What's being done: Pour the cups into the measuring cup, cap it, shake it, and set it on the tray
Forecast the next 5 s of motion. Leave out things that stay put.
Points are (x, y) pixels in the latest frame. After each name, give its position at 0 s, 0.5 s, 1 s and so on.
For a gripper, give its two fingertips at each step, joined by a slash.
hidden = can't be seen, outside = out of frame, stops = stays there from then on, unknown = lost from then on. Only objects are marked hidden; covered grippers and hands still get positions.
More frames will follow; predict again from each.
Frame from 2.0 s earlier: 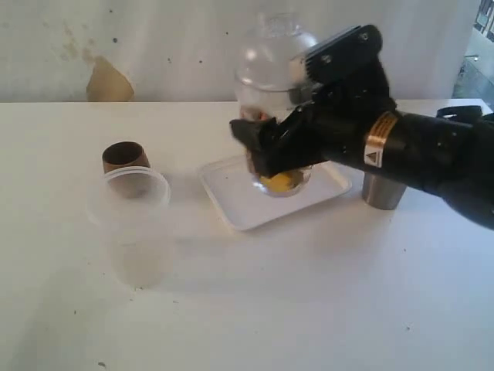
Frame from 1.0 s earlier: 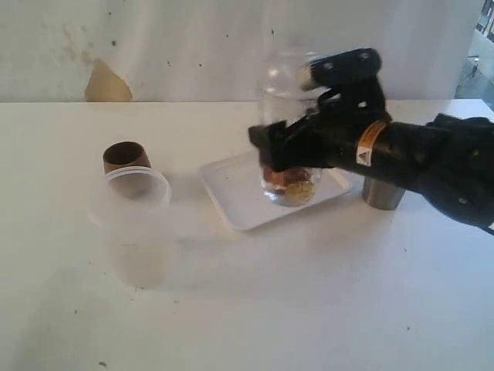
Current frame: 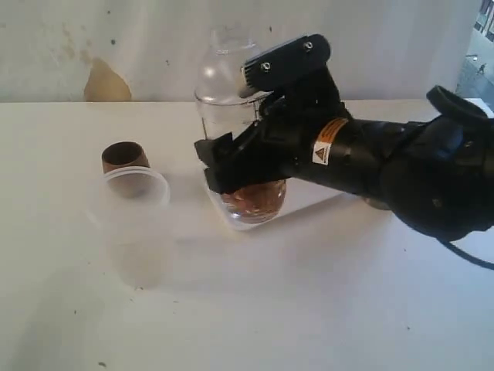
clear plastic shaker measuring cup: (241, 128) (264, 124) (234, 119) (220, 121) (205, 123) (196, 123) (194, 120) (194, 128) (193, 123) (189, 114) (187, 112)
robot's right gripper: (211, 146)/(267, 115) (226, 150)/(278, 116) (212, 149)/(254, 102) (218, 167)/(225, 109) (211, 153)/(204, 95) (207, 148)/(195, 92) (203, 140)/(198, 83) (208, 152)/(195, 99) (210, 138)/(188, 89) (210, 125)/(183, 78) (205, 124)/(178, 78)

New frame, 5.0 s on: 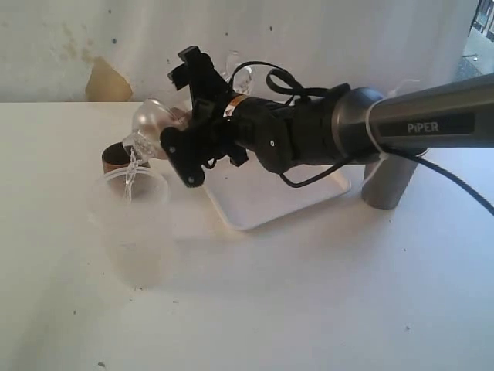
clear plastic shaker measuring cup: (187, 112) (180, 110) (178, 107) (177, 105) (174, 103) (166, 103) (160, 100) (155, 94) (150, 89) (145, 82) (141, 67)
robot's right gripper: (205, 124)/(178, 78) (200, 126)/(169, 81) (201, 123)/(168, 81) (198, 118)/(163, 77) (195, 116)/(158, 77) (186, 116)/(146, 80) (184, 108)/(144, 71) (177, 103)/(134, 70) (171, 98)/(126, 68) (164, 88)/(118, 60) (160, 76)/(115, 45)

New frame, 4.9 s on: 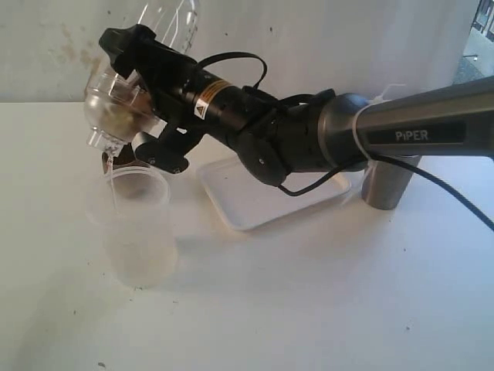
clear plastic shaker measuring cup: (141, 68) (141, 65) (143, 66) (144, 67) (157, 66) (214, 62) (251, 81) (255, 119) (253, 133) (254, 135) (254, 138)
robot's right gripper: (159, 76)/(114, 46) (159, 72)/(114, 41) (158, 71)/(114, 39) (155, 62)/(111, 30) (171, 84)/(131, 50) (194, 83)/(240, 49) (220, 78)/(266, 69) (226, 141)/(266, 126) (228, 141)/(267, 126) (224, 118)/(274, 101) (236, 52)/(296, 32)

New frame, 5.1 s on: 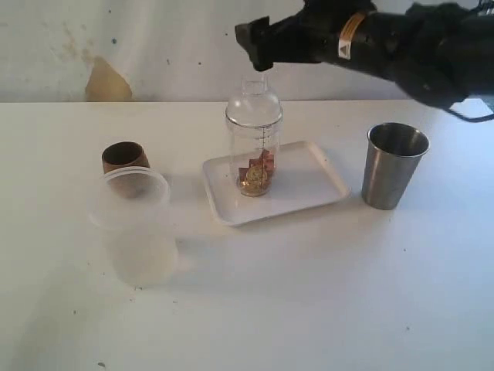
robot's right gripper: (239, 34)/(302, 8) outside outside outside outside outside outside outside outside stops

